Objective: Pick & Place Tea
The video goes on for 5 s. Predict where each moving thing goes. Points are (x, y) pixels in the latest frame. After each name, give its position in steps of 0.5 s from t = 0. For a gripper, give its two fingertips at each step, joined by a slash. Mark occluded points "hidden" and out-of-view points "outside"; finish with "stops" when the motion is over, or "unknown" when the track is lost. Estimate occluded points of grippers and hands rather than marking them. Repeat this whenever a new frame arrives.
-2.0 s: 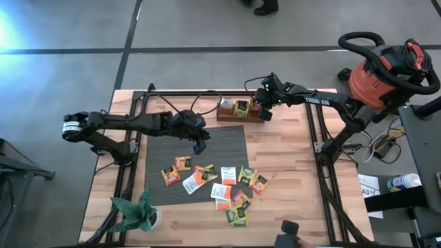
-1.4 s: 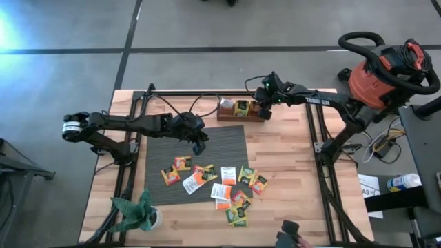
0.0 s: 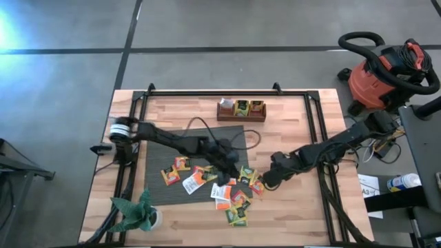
red and yellow tea packet: (258, 185) (258, 185) (258, 185) (259, 185) (260, 184) (259, 181) (263, 153) (261, 136) (258, 119) (256, 105) (256, 105)
robot's left gripper: (240, 176)/(240, 179) (252, 191)/(252, 194) (251, 188)/(252, 191) (254, 188)/(255, 190) (254, 187)/(254, 189) (255, 184)/(256, 186) (250, 165)/(251, 168) (224, 144)/(225, 146) (214, 140)/(215, 142) (213, 124)/(215, 126) (212, 121)/(214, 122)
robot's right gripper: (272, 181)/(275, 179) (268, 182)/(272, 180) (268, 182)/(271, 180) (268, 181)/(271, 180) (267, 182)/(271, 180) (266, 180)/(266, 179) (267, 153)/(267, 153) (263, 116)/(263, 116) (258, 112)/(258, 112) (260, 105)/(260, 105) (261, 106)/(261, 106)

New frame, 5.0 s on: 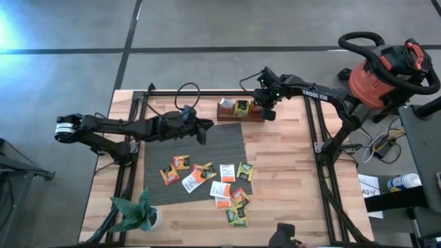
robot's left gripper: (212, 121)/(214, 122) (212, 120)/(214, 122) (212, 120)/(213, 121) (212, 120)/(213, 121) (214, 129)/(215, 131) (212, 146)/(213, 148) (222, 159)/(222, 161) (238, 160)/(238, 162) (237, 158)/(238, 160) (241, 163)/(241, 165) (239, 167)/(239, 169)
robot's right gripper: (261, 106)/(261, 106) (260, 108)/(260, 108) (262, 107)/(262, 103) (265, 90)/(266, 88) (257, 134)/(258, 132) (253, 166)/(254, 165) (252, 170)/(255, 168) (256, 182)/(259, 179) (258, 185)/(262, 183) (253, 186)/(256, 184) (250, 180)/(253, 180)

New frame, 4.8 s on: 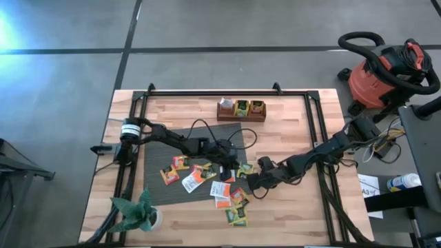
green and yellow tea packet: (245, 172) (245, 171) (242, 166) hidden (245, 161) (245, 163) (245, 163) (246, 161) (245, 155) (249, 156) (248, 151)
robot's left gripper: (239, 166)/(240, 169) (238, 168)/(238, 171) (238, 169)/(238, 172) (239, 167)/(239, 170) (240, 152)/(241, 155) (250, 149)/(251, 151) (246, 155)/(246, 158) (245, 156)/(246, 158) (244, 152)/(245, 155) stops
robot's right gripper: (250, 182)/(254, 181) (247, 178)/(251, 178) (245, 167)/(248, 167) (241, 162)/(241, 162) (250, 162)/(250, 162) (248, 163)/(248, 163) (247, 161)/(247, 161) (247, 156)/(247, 156) (249, 152)/(249, 152) (252, 152)/(252, 152) (248, 148)/(248, 148)

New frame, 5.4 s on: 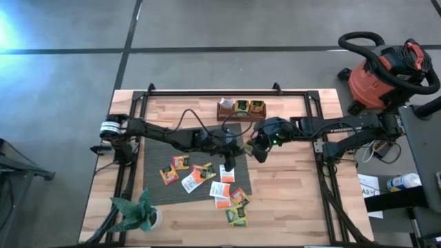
green and yellow tea packet: (247, 149) (247, 127) (240, 110) (237, 107) (240, 107) (241, 108) hidden hidden hidden hidden (238, 107)
robot's left gripper: (243, 150)/(244, 152) (218, 130)/(219, 132) (202, 134)/(204, 136) (195, 136)/(196, 138) (193, 126)/(195, 128) (193, 125)/(195, 127) (193, 125)/(195, 127) (193, 125)/(195, 127) (193, 125)/(195, 127) (186, 149)/(188, 151) (194, 163)/(194, 165)
robot's right gripper: (248, 143)/(248, 143) (245, 124)/(245, 124) (237, 107)/(237, 107) (235, 109)/(235, 109) (241, 108)/(241, 108) (240, 111)/(240, 111) (235, 111)/(235, 111) (233, 112)/(233, 109) (238, 95)/(238, 93) (225, 131)/(225, 129) (213, 159)/(214, 157)

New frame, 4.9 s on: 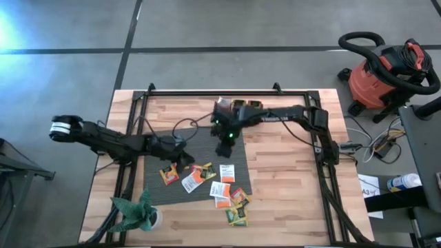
red and yellow tea packet: (200, 172) (203, 172) (207, 172) (207, 171) (207, 170) (207, 169) (207, 169) (205, 159) (219, 125) (233, 104) (244, 101)
white and orange tea packet: (193, 181) (196, 181) (200, 181) (201, 180) stops
robot's left gripper: (194, 159)/(195, 161) (197, 172)/(197, 174) (202, 170)/(202, 173) (202, 170)/(203, 172) (204, 167)/(205, 169) (204, 167)/(205, 169) (204, 167)/(205, 169) (206, 167)/(206, 169) (207, 166)/(208, 168) stops
robot's right gripper: (218, 156)/(219, 154) (211, 166)/(213, 165) (211, 170)/(215, 168) (212, 169)/(216, 167) (209, 169)/(211, 168) (212, 168)/(215, 166) (213, 167)/(213, 167) (206, 155)/(206, 155) (225, 131)/(225, 131) (245, 99)/(245, 99) (250, 106)/(250, 106)

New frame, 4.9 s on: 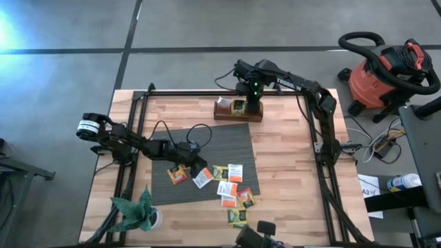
red and yellow tea packet: (245, 101) (242, 101) (246, 102) (249, 104) (250, 105) hidden hidden hidden hidden (254, 107) (254, 108)

